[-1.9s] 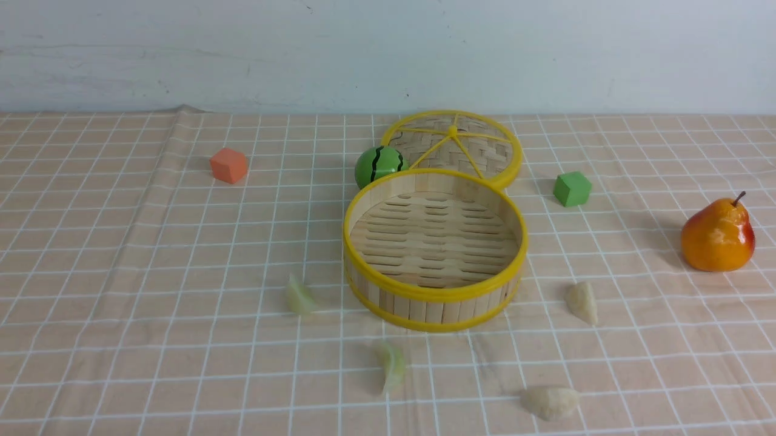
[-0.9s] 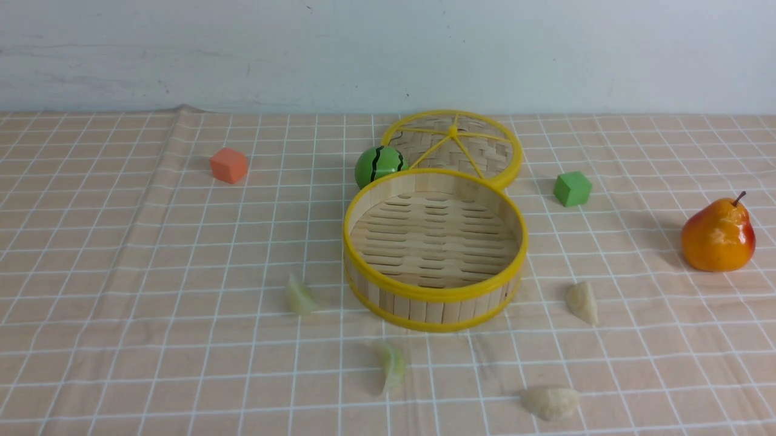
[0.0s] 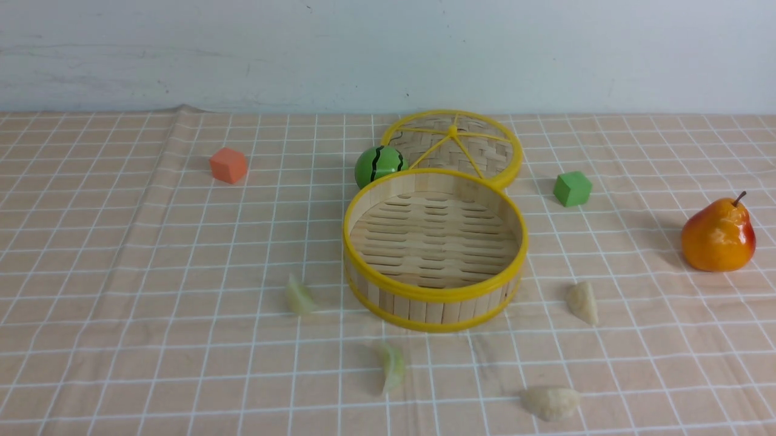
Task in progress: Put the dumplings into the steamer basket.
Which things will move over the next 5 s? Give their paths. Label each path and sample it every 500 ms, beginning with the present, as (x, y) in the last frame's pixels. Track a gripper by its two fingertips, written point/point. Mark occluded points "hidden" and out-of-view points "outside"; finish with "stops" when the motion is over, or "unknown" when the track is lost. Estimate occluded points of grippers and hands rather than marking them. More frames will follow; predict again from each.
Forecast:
pale green dumpling: (301, 297) (301, 297) (301, 297) (301, 297) (301, 297) (301, 297) (311, 288) (364, 229) (461, 214) (450, 223) (451, 222)
robot's left gripper: outside outside (13, 380)/(16, 367) (29, 396)/(29, 396) (232, 316)/(261, 320) (271, 300)/(326, 286) (301, 308)/(323, 301) (378, 205)/(403, 203) (459, 216)/(480, 214) (412, 223)/(468, 226) (403, 122)/(467, 125)
robot's right gripper: outside outside outside (687, 394)/(687, 394) outside outside outside outside outside outside outside

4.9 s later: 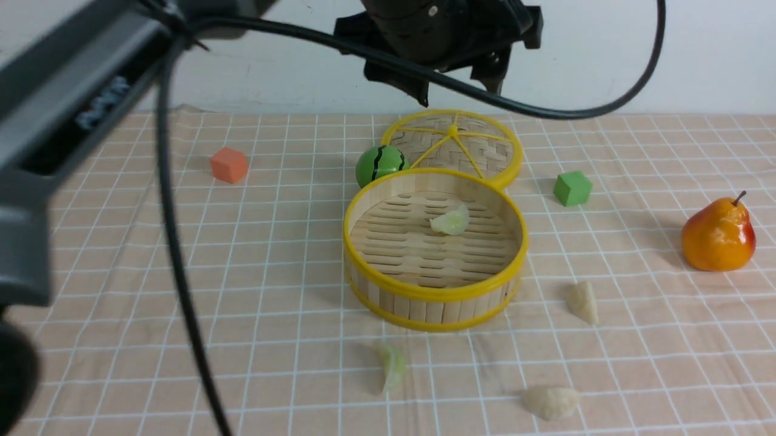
pale green dumpling: (392, 367) hidden hidden hidden hidden (397, 235) stops
white dumpling: (552, 402) (552, 402) (552, 402) (552, 402) (552, 402) (552, 402) (552, 402) (552, 402) hidden hidden (445, 250)
robot's left gripper: (431, 87)/(497, 85) (316, 338)/(373, 345) (376, 372)/(421, 370) (381, 341)/(398, 342) (396, 202)/(411, 202) (393, 233)/(426, 235) (332, 72)/(362, 76) (205, 73)/(205, 73) (153, 379)/(153, 379) (147, 422)/(147, 422) (160, 412)/(160, 412)
robot's right gripper: outside outside outside outside outside outside (719, 378)/(731, 371) (606, 389)/(615, 379) (542, 419)/(551, 359) (549, 391)/(553, 369) (417, 242)/(435, 231)

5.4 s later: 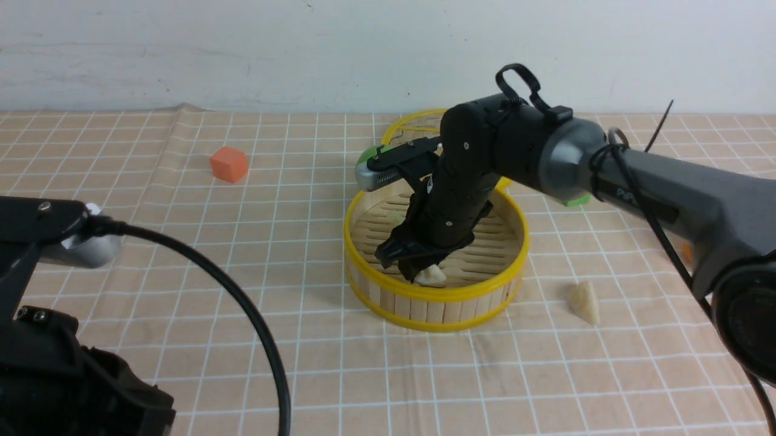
white dumpling: (583, 302) (583, 302) (583, 302) (584, 306) (541, 211) (461, 266) (455, 264) stops
robot's left gripper: (160, 412)/(160, 412) (157, 416)/(158, 416) (161, 409)/(163, 409) (153, 423)/(156, 424) (152, 425)/(155, 425) (129, 435)/outside outside outside stops
robot's right gripper: (404, 273)/(428, 260) (453, 192)/(498, 171) (597, 277)/(644, 269) (562, 305)/(594, 300) (520, 211)/(541, 204) (441, 267)/(463, 258) (463, 166)/(495, 155) (634, 123)/(634, 123) outside outside outside

